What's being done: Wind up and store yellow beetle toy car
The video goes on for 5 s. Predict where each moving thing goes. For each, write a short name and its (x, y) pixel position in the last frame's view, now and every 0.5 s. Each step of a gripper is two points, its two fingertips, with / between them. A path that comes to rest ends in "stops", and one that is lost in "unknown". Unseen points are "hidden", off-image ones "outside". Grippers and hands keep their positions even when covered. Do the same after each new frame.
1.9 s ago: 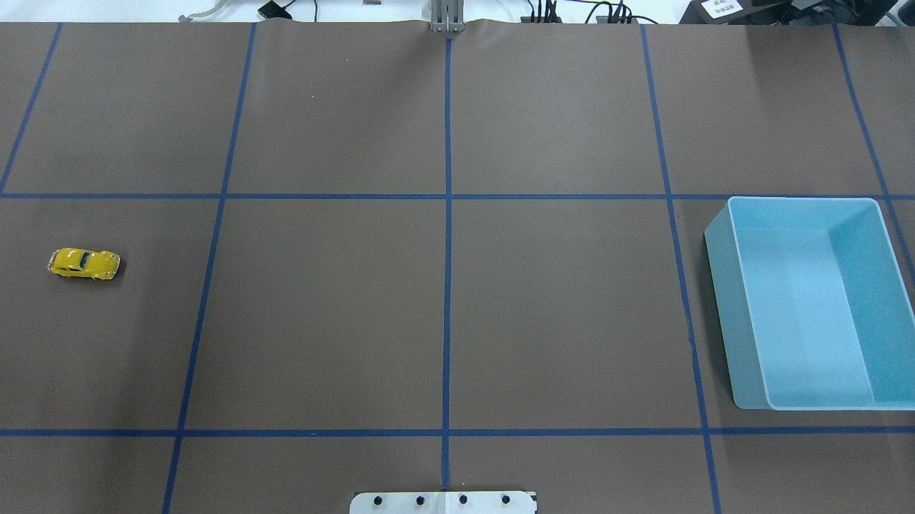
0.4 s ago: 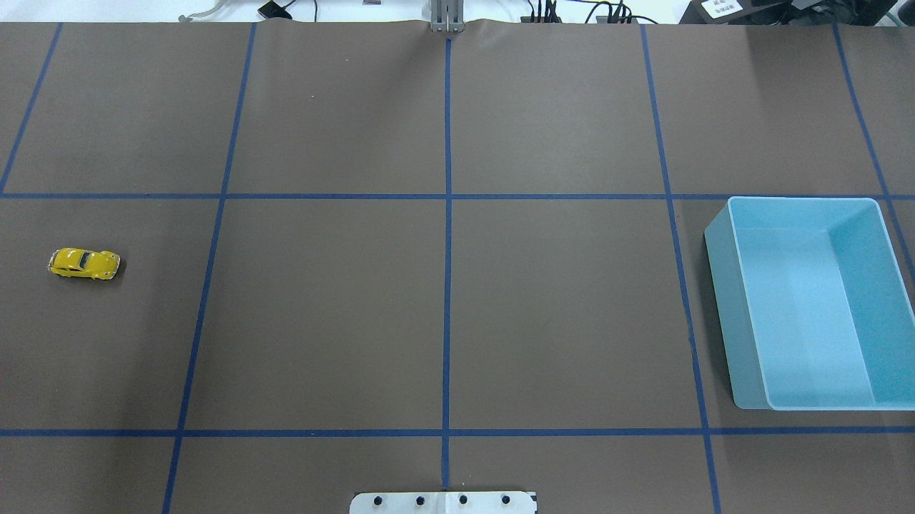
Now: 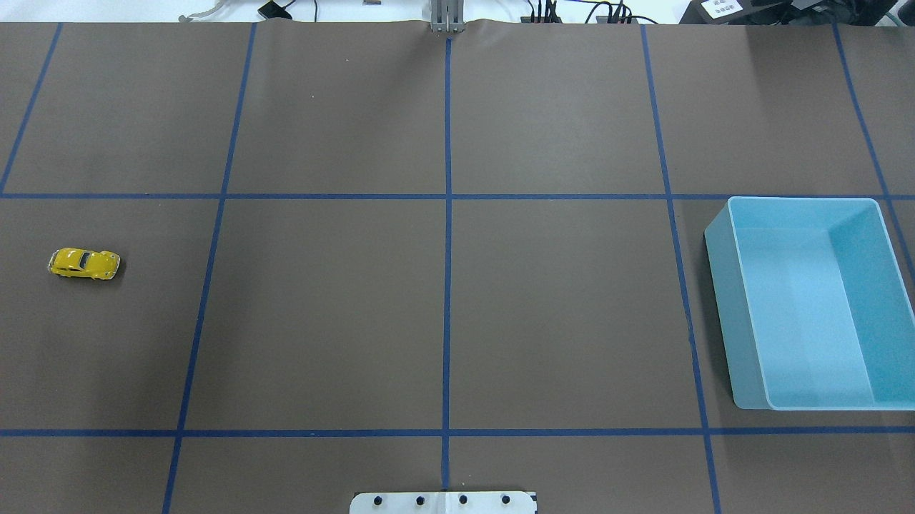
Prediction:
robot's left gripper: outside outside outside (36, 178)/(21, 228) (26, 201)/(7, 255) (47, 220)/(26, 273) (77, 223)/(57, 273) (88, 221)/(70, 269) (92, 229)/(73, 276) (98, 239)/(79, 286) (105, 244)/(85, 290)

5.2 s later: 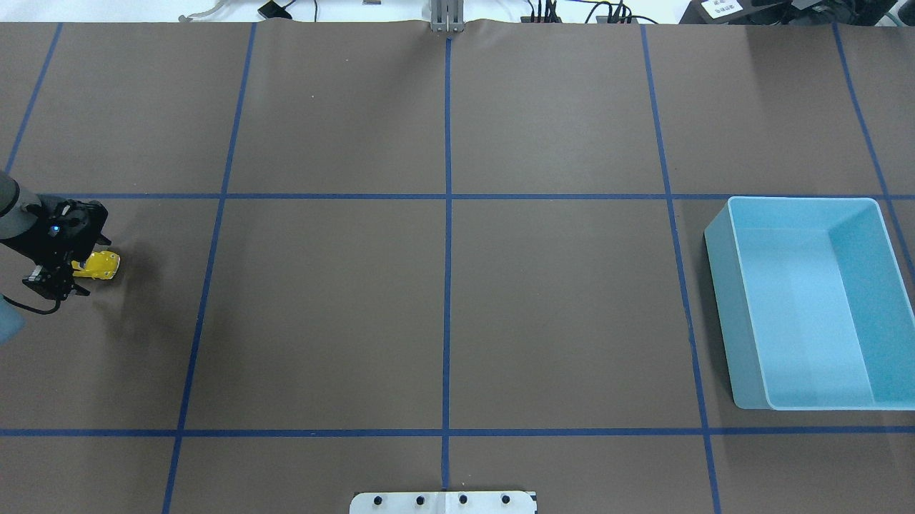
yellow beetle toy car: (84, 264) (85, 264) (86, 265) (87, 264) (90, 259) (116, 256) (142, 267) (146, 279) (144, 285) stops
robot's left gripper: (106, 245)/(85, 291) (107, 247)/(87, 290) (107, 252)/(90, 288) (106, 256)/(94, 281) (111, 250)/(98, 277) (139, 244)/(129, 272) (168, 257)/(161, 285) (170, 268)/(162, 295) (168, 274)/(160, 300) (167, 278)/(158, 304) (163, 281)/(154, 308)

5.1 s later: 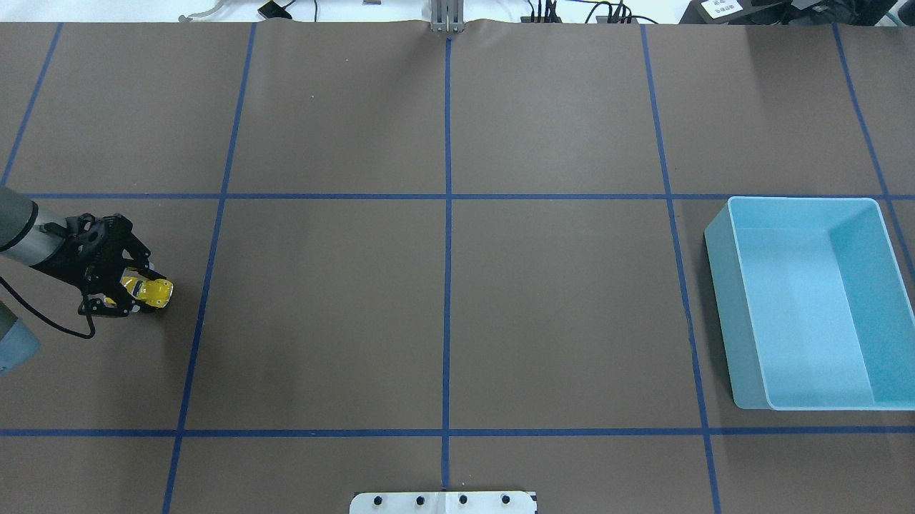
yellow beetle toy car: (139, 290) (134, 288) (129, 285) (119, 284) (109, 282) (101, 280) (94, 280) (87, 279) (81, 278) (75, 278) (67, 277)
robot's left gripper: (162, 282)/(153, 308) (159, 278)/(149, 305) (154, 277)/(145, 303) (145, 277)/(135, 304) (132, 275)/(123, 301) (125, 272)/(115, 299) (118, 272)/(108, 298) (108, 272)/(98, 298) (102, 272)/(92, 298) (95, 271)/(85, 297) (87, 270)/(78, 296)

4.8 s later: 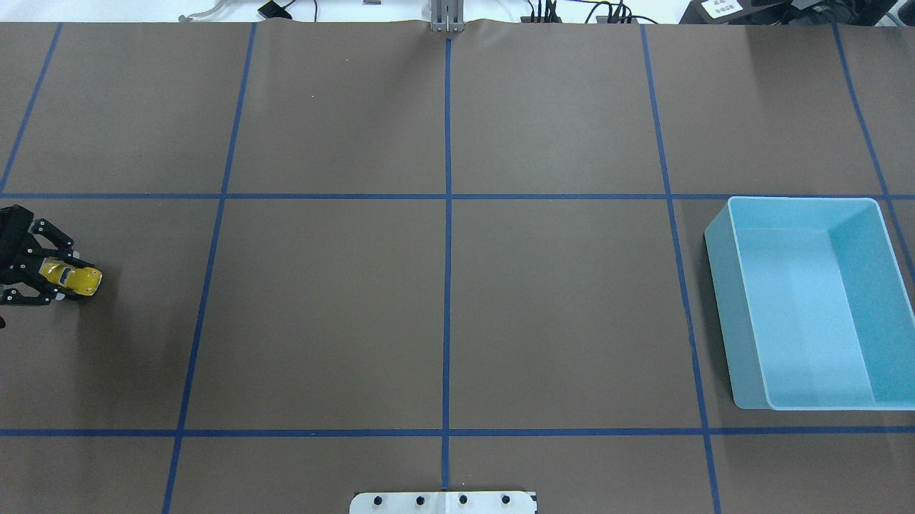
yellow beetle toy car: (70, 277) (59, 277) (52, 276) (47, 275) (59, 277) (208, 292) (463, 315) (668, 336) (677, 338) stops
robot's left gripper: (91, 270)/(81, 296) (80, 270)/(70, 296) (74, 268)/(65, 294) (68, 269)/(59, 295) (62, 263)/(52, 293) (53, 249)/(36, 297) (48, 245)/(32, 293) (25, 220)/(15, 269) (5, 200)/(5, 246) outside outside

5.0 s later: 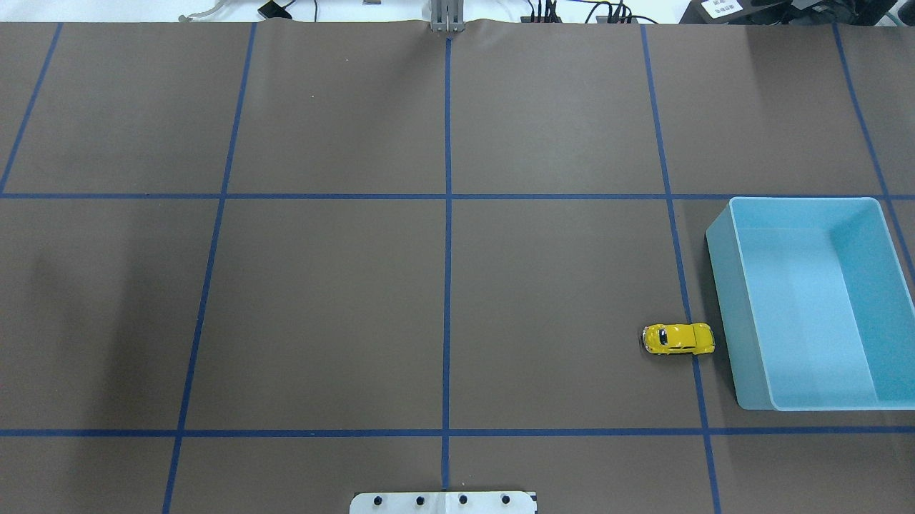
robot's right gripper: outside outside (832, 172)/(870, 136) (776, 197)/(806, 154) (680, 247)/(700, 203) (660, 294)/(668, 246) (696, 352)/(686, 296) (700, 364)/(685, 309) (693, 347)/(678, 295) (678, 346)/(663, 296) (682, 350)/(666, 300)

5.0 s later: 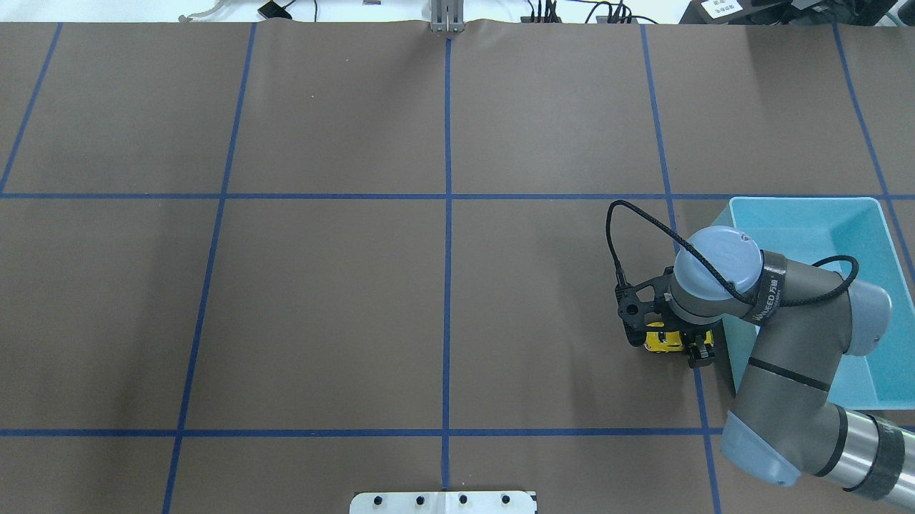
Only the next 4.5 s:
yellow beetle toy car: (678, 338) (680, 322) (689, 289) (732, 236) (805, 249) (815, 263) (799, 276) stops
robot's right gripper: (681, 350)/(666, 301) (681, 331)/(673, 307) (690, 299)/(682, 274) (738, 249)/(729, 222) (811, 257)/(799, 231) (851, 277)/(839, 251) (839, 277)/(826, 240) (846, 274)/(830, 221) outside outside

